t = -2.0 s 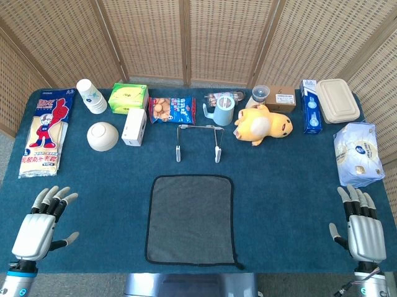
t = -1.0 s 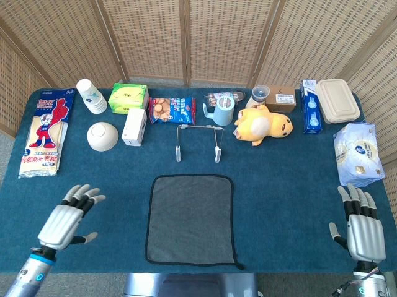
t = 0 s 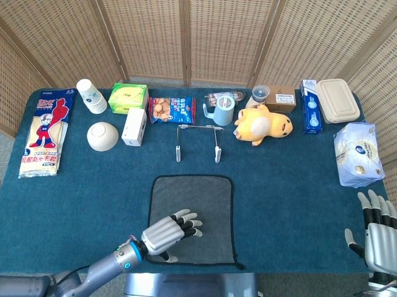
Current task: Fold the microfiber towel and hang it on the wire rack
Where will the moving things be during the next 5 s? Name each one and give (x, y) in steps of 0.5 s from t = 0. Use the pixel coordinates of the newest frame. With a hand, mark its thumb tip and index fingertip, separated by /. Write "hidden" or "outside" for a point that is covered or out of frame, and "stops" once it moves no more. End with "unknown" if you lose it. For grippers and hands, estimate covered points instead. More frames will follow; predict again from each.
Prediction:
gray and blue microfiber towel: (191, 220) (191, 220) (191, 220) (191, 220) (191, 220) (191, 220) (191, 220) (191, 219) (191, 217) (191, 215) (191, 210)
left robot hand: (177, 259)/(202, 235) (187, 267)/(210, 243) (192, 267)/(215, 244) (193, 265)/(216, 241) (195, 267)/(217, 243) (196, 267)/(217, 244) (196, 262)/(216, 240) (198, 256)/(213, 240) (198, 249)/(208, 240) (197, 241)/(201, 237) (198, 224)/(201, 220)
right robot hand: (347, 230)/(359, 193) (356, 231)/(370, 195) (361, 232)/(376, 196) (362, 233)/(378, 197) (364, 234)/(379, 197) (364, 234)/(380, 197) (364, 234)/(380, 197) (365, 234)/(381, 198) (365, 235)/(382, 198) stops

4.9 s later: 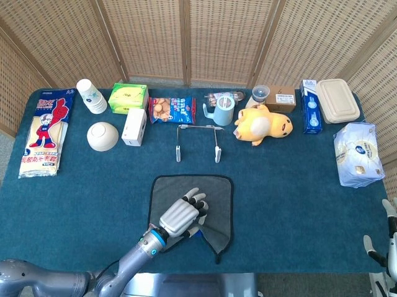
gray and blue microfiber towel: (191, 212) (191, 206) (191, 202) (191, 199) stops
left robot hand: (198, 228)/(201, 224) (197, 209)/(200, 205) (198, 199)/(201, 194) (199, 192)/(202, 187) (199, 191)/(209, 176) (198, 189)/(212, 165) (198, 192)/(215, 161) (196, 196)/(212, 163) (191, 200)/(205, 171) (179, 211)/(194, 185) (159, 224)/(174, 202)
right robot hand: (366, 236)/(384, 200) (367, 236)/(385, 200) (368, 236)/(387, 200) (368, 236)/(388, 200) (368, 236)/(388, 200) (368, 237)/(388, 201) (367, 236)/(386, 200) (361, 234)/(378, 198) (355, 232)/(370, 195) (350, 232)/(364, 195) (340, 231)/(352, 194)

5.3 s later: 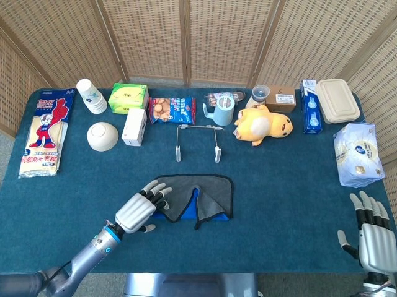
left robot hand: (154, 226)/(168, 208) (164, 222)/(173, 207) (168, 216)/(173, 209) (169, 206)/(171, 199) (167, 192)/(166, 183) (165, 189)/(169, 176) (163, 189)/(170, 162) (162, 186)/(168, 159) (162, 186)/(169, 159) (169, 193)/(177, 166) (182, 215)/(194, 193)
right robot hand: (340, 231)/(351, 194) (349, 234)/(363, 197) (355, 236)/(370, 199) stops

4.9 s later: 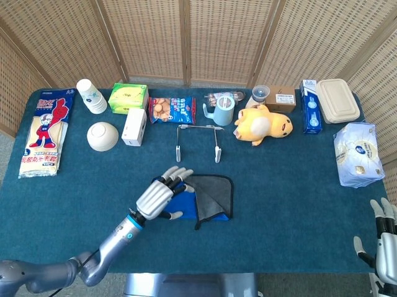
left robot hand: (182, 213)/(194, 191) (172, 219)/(185, 197) (131, 211)/(140, 185) (98, 205)/(101, 177) (96, 202)/(97, 175) (94, 200)/(95, 173) stops
right robot hand: (356, 237)/(372, 200) (343, 234)/(352, 197) (297, 226)/(290, 194) (248, 228)/(232, 199) (221, 226)/(203, 201) (210, 223)/(191, 201) (209, 221)/(190, 201) (210, 219)/(191, 200) (211, 218)/(193, 199) (212, 216)/(195, 200) (209, 214)/(198, 205)

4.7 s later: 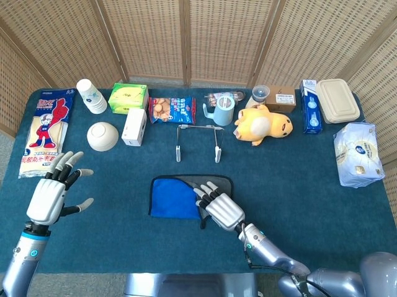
left robot hand: (93, 199)/(93, 173) (92, 199)/(92, 172) (91, 199)/(91, 172) (92, 199)/(91, 173) (90, 200)/(90, 173) (88, 201)/(88, 174) (86, 202)/(86, 175) (86, 203)/(87, 177) (90, 204)/(94, 179) (100, 202)/(108, 176) (113, 198)/(128, 173)
right robot hand: (210, 215)/(197, 204) (208, 213)/(199, 206) (207, 210)/(202, 207) (213, 200)/(210, 198) (217, 193)/(211, 185) (221, 187)/(211, 170) (223, 187)/(210, 162) (225, 190)/(211, 164) (237, 188)/(224, 160) (260, 185)/(250, 154) (279, 186)/(270, 154)

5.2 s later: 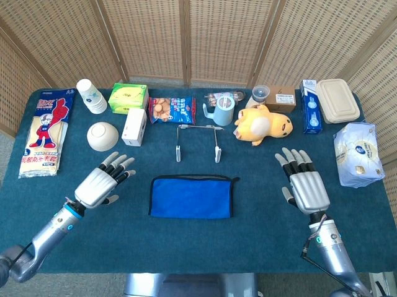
gray and blue microfiber towel: (192, 197) (192, 197) (192, 197) (192, 197) (192, 197) (192, 197) (192, 197) (193, 197) (194, 197) (194, 195) (188, 184)
left robot hand: (118, 196)/(135, 172) (135, 202)/(156, 183) (145, 204)/(166, 186) (148, 198)/(169, 181) (149, 198)/(172, 180) (151, 198)/(175, 180) (154, 198)/(177, 182) (159, 199)/(175, 187) (165, 198)/(171, 194) (162, 191)/(166, 189) (163, 179)/(167, 178)
right robot hand: (283, 188)/(276, 155) (293, 188)/(287, 154) (299, 189)/(295, 154) (304, 190)/(301, 155) (307, 190)/(306, 155) (311, 191)/(310, 155) (313, 191)/(313, 156) (315, 192)/(316, 156) (316, 192)/(319, 155) (321, 191)/(325, 154) (321, 191)/(327, 154)

